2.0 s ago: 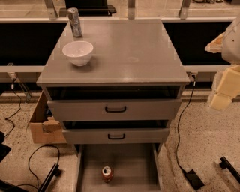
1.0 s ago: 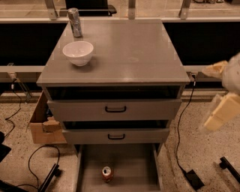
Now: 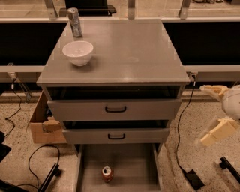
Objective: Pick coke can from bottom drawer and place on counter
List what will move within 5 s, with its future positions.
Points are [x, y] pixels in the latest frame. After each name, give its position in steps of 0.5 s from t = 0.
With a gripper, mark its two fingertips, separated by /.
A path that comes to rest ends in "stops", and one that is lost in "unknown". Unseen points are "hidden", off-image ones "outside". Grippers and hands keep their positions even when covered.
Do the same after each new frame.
robot gripper with tan fingers: [200, 88]/[196, 144] [180, 90]/[168, 142] [156, 98]/[141, 144] [148, 106]/[133, 148] [143, 119]/[129, 157] [137, 123]/[125, 159] [133, 125]/[122, 162] [130, 136]/[121, 172] [127, 147]/[120, 182] [123, 155]/[118, 188] [119, 155]/[115, 187]

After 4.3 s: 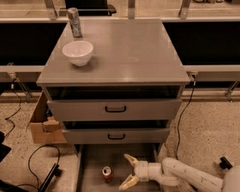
red coke can: [108, 174] [108, 174] [108, 174] [107, 174] [107, 174] [106, 176] [114, 177] [124, 180] [139, 175] [159, 160] [172, 143]
robot gripper with tan fingers: [125, 155]/[119, 189] [120, 155]/[116, 187] [116, 155]/[113, 186] [111, 157]/[109, 184] [107, 162]/[106, 182] [104, 167]/[103, 182] [111, 167]/[110, 182] [123, 168]/[121, 184] [139, 162]/[136, 178] [160, 146]/[156, 161] [173, 128]/[168, 142]

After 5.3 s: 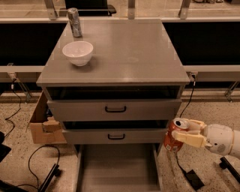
red coke can: [176, 135] [186, 107] [196, 80] [198, 54] [185, 32] [165, 29] [151, 34] [143, 38] [143, 38] stops
robot gripper with tan fingers: [178, 120]/[173, 134] [189, 93]/[183, 105] [201, 67]/[193, 75] [204, 41]/[195, 48] [189, 18]/[182, 25] [167, 16]/[160, 23] [153, 22]/[146, 29] [144, 27]/[137, 33] [143, 27]/[136, 33] [147, 26]/[135, 37] [151, 25]/[133, 40]

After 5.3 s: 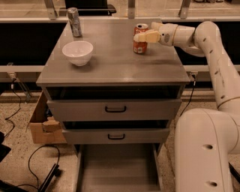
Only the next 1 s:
robot gripper with tan fingers: [152, 23]/[134, 38] [167, 9]/[149, 22] [184, 0]/[166, 5]

